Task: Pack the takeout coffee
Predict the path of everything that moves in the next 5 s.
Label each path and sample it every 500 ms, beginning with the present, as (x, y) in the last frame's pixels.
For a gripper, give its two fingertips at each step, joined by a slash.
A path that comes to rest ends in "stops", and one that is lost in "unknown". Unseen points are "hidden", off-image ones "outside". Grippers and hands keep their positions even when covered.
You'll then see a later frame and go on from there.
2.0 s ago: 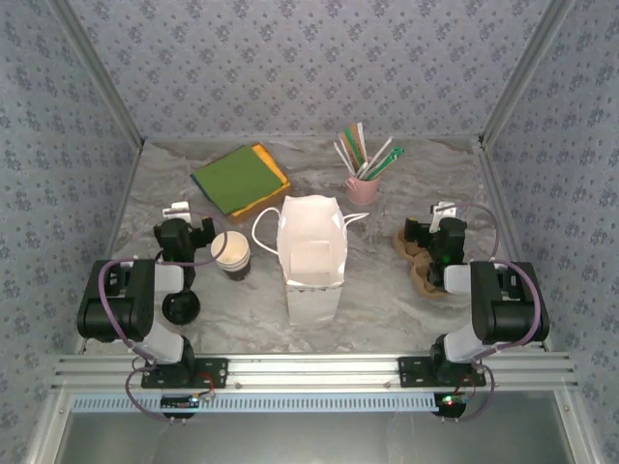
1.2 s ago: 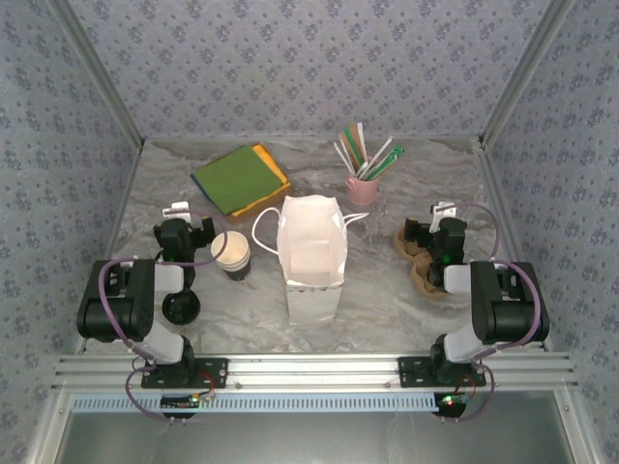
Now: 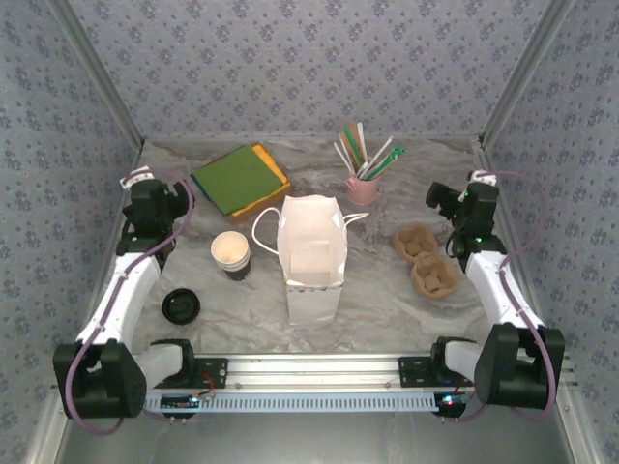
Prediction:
white paper bag: (312, 260) (312, 260) (314, 260) (321, 259) (314, 260) (314, 260) (318, 245) (327, 219) (326, 195) (319, 171) (318, 171)
robot's left gripper: (143, 204)/(178, 187) (169, 217)/(202, 200) (187, 213)/(222, 201) (186, 213)/(222, 203) (186, 212)/(222, 201) (187, 209)/(223, 199) (187, 209)/(224, 199) (186, 208)/(223, 198) (188, 200)/(225, 191) stops
robot's right gripper: (439, 187)/(472, 200) (404, 174)/(436, 185) (331, 223)/(363, 222) (331, 230)/(363, 230) (320, 224)/(365, 218) (330, 242)/(369, 237) (340, 241)/(348, 241) (355, 208)/(356, 208) (349, 171)/(350, 171) (341, 149)/(346, 150) (324, 148)/(360, 150)

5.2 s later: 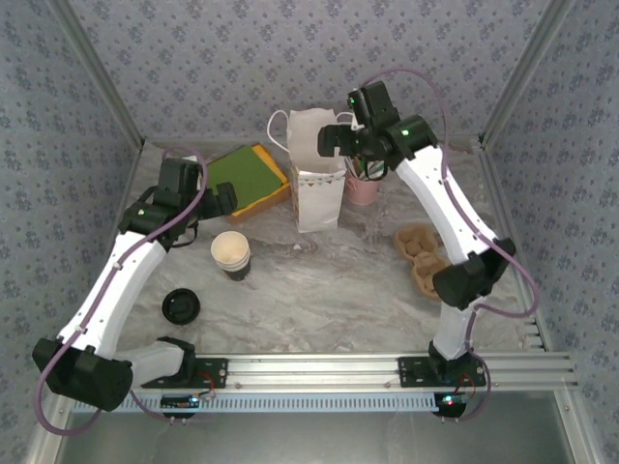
robot's left gripper: (189, 204)/(227, 195) (198, 242)/(221, 234) (211, 256)/(222, 252) (214, 255)/(221, 253) (214, 255)/(221, 253) (215, 254)/(215, 254) (213, 246)/(213, 246) (214, 250)/(214, 250) stops
robot's right gripper: (326, 144)/(364, 146) (309, 193)/(347, 185) (282, 235)/(317, 219) (283, 233)/(319, 218) (284, 233)/(320, 218) (284, 233)/(320, 217) (284, 234)/(319, 218) (276, 233)/(310, 219) (265, 247)/(268, 246) (256, 242)/(256, 242) (252, 246)/(252, 246)

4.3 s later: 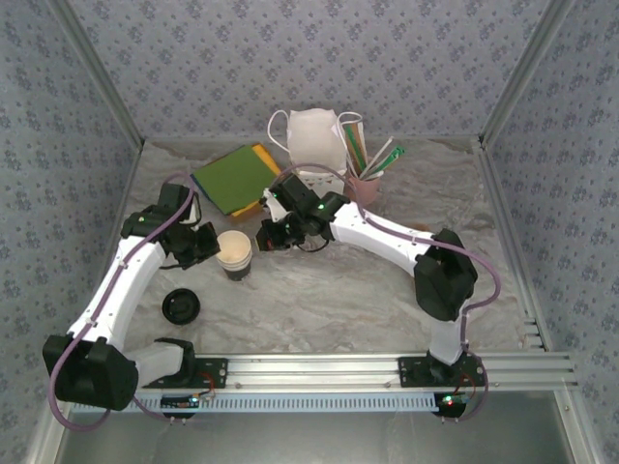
paper coffee cup: (234, 251) (234, 252) (233, 253) (234, 252) (234, 250) (235, 248) (234, 246) (240, 238) (247, 228) (265, 226) (306, 246)
robot's left gripper: (215, 252)/(215, 252) (216, 252)/(216, 251) (215, 253)/(215, 253) (217, 250)/(217, 250) (218, 250)/(218, 249) (218, 250)/(219, 250) (216, 249)/(216, 249) (210, 237)/(210, 236) (203, 221)/(203, 221) (245, 228)/(245, 228) (293, 251)/(294, 251)
robot's right gripper: (259, 247)/(259, 247) (252, 246)/(252, 246) (258, 242)/(258, 242) (255, 245)/(255, 245) (254, 245)/(254, 245) (253, 243)/(255, 244) (255, 241)/(261, 243) (255, 234)/(264, 236) (259, 215)/(281, 213) (314, 203)/(349, 202) (344, 225)/(379, 225)

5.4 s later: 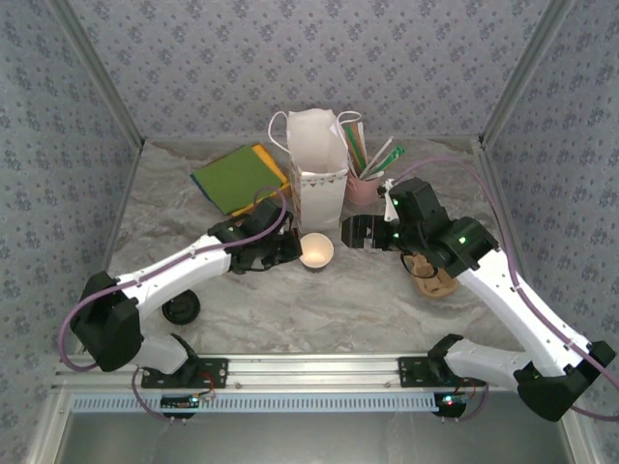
black cup lid: (181, 305) (181, 305) (181, 305) (181, 305) (181, 305) (181, 305) (181, 306) (181, 307) (179, 304) (176, 299) (177, 277)
robot's left gripper: (298, 252)/(298, 252) (296, 259)/(297, 259) (283, 263)/(299, 258) (227, 243)/(248, 233) (184, 276)/(200, 264) (190, 301)/(201, 293) (192, 302)/(200, 296) (196, 299)/(196, 299) (193, 291)/(193, 290) (192, 294)/(192, 294) (191, 269)/(191, 269)
robot's right gripper: (346, 231)/(381, 232) (343, 231)/(378, 232) (334, 234)/(369, 234) (302, 239)/(337, 231) (275, 240)/(309, 227) stops

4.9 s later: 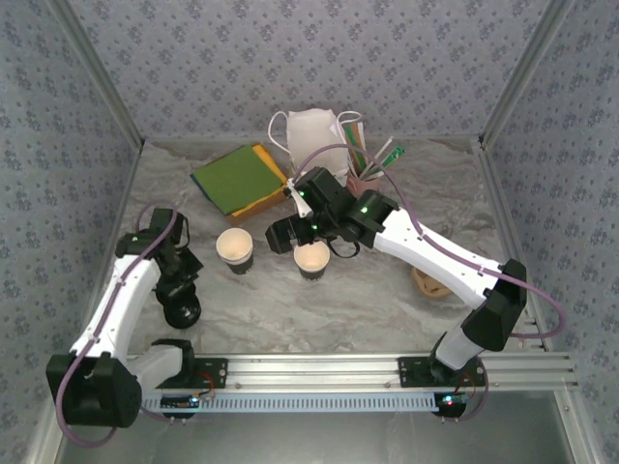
black cup lid: (174, 290) (187, 223) (243, 186) (286, 163) (295, 138) (297, 135) stops
robot's left gripper: (190, 281)/(190, 281) (199, 213)/(199, 213) (253, 176)/(253, 175) (292, 155)/(292, 155) (297, 129)/(297, 129) (299, 123)/(299, 123) stops
robot's right gripper: (273, 239)/(307, 225) (283, 226)/(317, 215) (309, 192)/(339, 189) (321, 158)/(334, 171) (318, 125)/(317, 148) (310, 122)/(304, 147) (308, 121)/(302, 145) (305, 122)/(299, 144) (314, 117)/(308, 140) (309, 120)/(304, 142) (307, 123)/(303, 143)

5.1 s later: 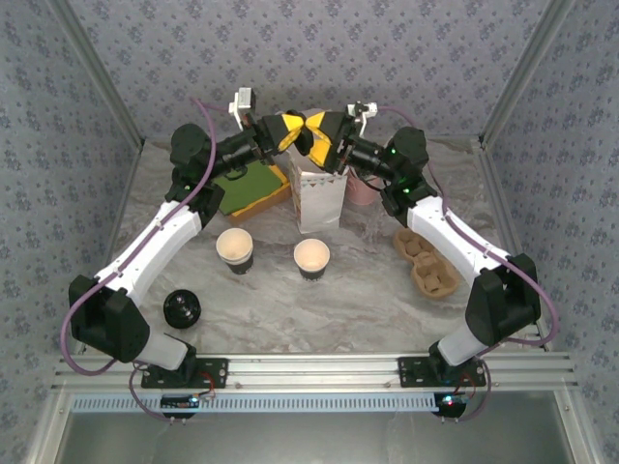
black cup lid: (299, 133) (300, 138) (308, 168) (311, 214) (309, 242) (311, 249) (311, 253) stops
robot's left gripper: (301, 123)/(301, 123) (301, 127)/(299, 120) (259, 146)/(260, 131) (247, 186)/(259, 167) (239, 231)/(262, 212) (240, 239)/(265, 221) (245, 242)/(271, 225) stops
robot's right gripper: (307, 123)/(302, 143) (307, 125)/(303, 144) (310, 160)/(319, 172) (304, 217)/(323, 212) (302, 248)/(324, 231) (304, 253)/(325, 238) (302, 256)/(324, 241) (302, 260)/(324, 245) stops

